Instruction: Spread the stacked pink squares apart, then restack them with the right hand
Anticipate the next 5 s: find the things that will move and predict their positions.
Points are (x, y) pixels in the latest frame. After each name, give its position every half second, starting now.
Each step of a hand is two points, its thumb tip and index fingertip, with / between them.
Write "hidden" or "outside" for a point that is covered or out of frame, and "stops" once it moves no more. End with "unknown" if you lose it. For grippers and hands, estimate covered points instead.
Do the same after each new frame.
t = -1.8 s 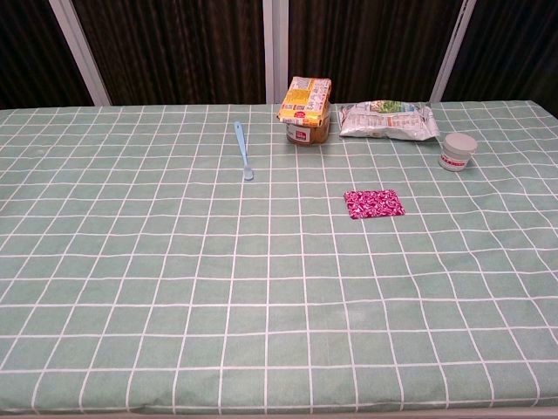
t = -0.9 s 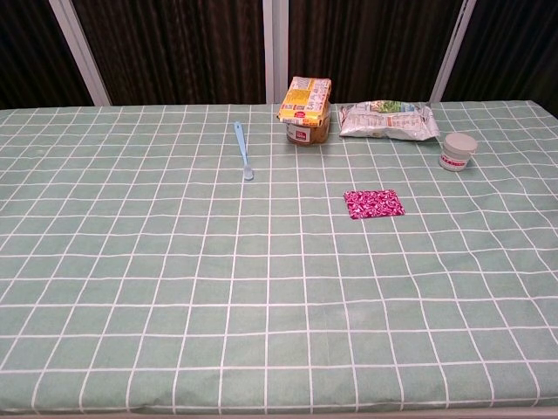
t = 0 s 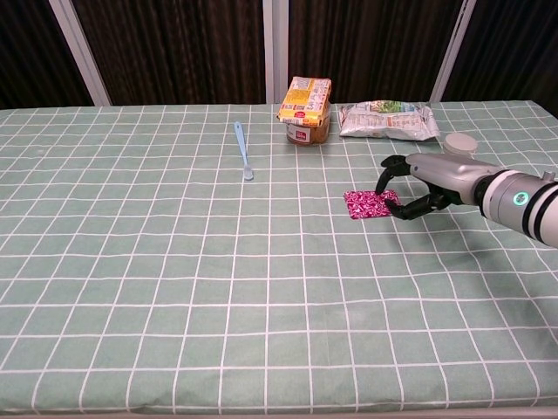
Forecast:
pink patterned card: (374, 203) (373, 206) (378, 223) (379, 227) (381, 241) (383, 256) stops
pink patterned card: (374, 204) (373, 205) (374, 209) (374, 209) (374, 209) (374, 209) (374, 209) (379, 213) (407, 227) (420, 234) (420, 234)
right robot hand: (385, 201)/(378, 193) (378, 206)/(371, 199) (385, 233)/(375, 224) (390, 225)/(381, 216) (391, 237)/(381, 228) (391, 241)/(380, 233) (379, 206)/(372, 200) (373, 215)/(365, 209) (403, 224)/(393, 216) (404, 235)/(392, 226) (418, 253)/(405, 244)

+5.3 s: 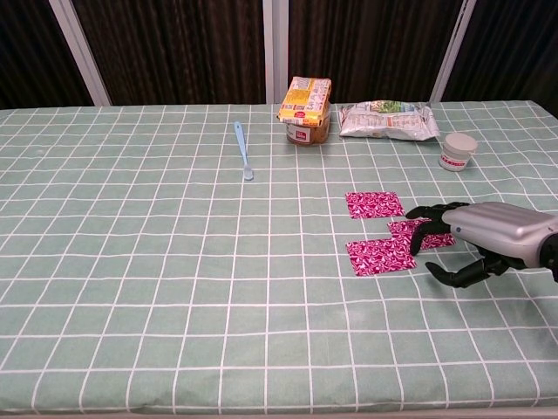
pink patterned card: (374, 205) (374, 205) (374, 205) (374, 205) (374, 205) (372, 202) (369, 214) (368, 244) (368, 253) (371, 252) (371, 256)
right robot hand: (427, 264)/(413, 254) (404, 254)/(391, 241) (398, 219)/(391, 192) (375, 218)/(365, 188) (375, 219)/(366, 191) (374, 215)/(365, 188) (375, 226)/(364, 200) (374, 256)/(362, 229) (370, 265)/(360, 238) (374, 265)/(364, 237) (377, 269)/(365, 238)

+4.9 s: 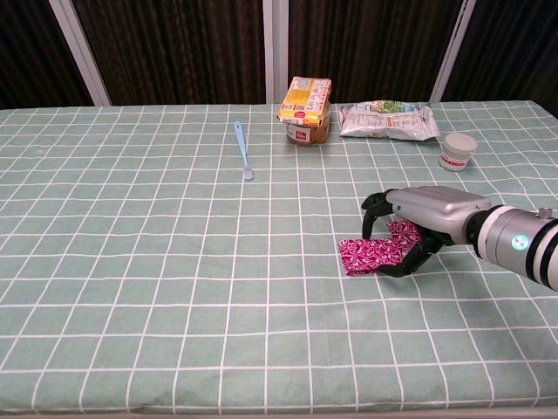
pink patterned card: (420, 234) (420, 234) (420, 234) (420, 234) (420, 234) (420, 234) (425, 228) (418, 220) (380, 240) (371, 251) (371, 257)
right robot hand: (378, 268)/(365, 238) (376, 271)/(363, 239) (383, 268)/(365, 230) (416, 248)/(398, 207) (420, 251)/(408, 218) (416, 252)/(406, 220) (424, 246)/(408, 216) (416, 238)/(401, 206) (378, 257)/(366, 223) (369, 267)/(359, 233) (373, 260)/(362, 224)

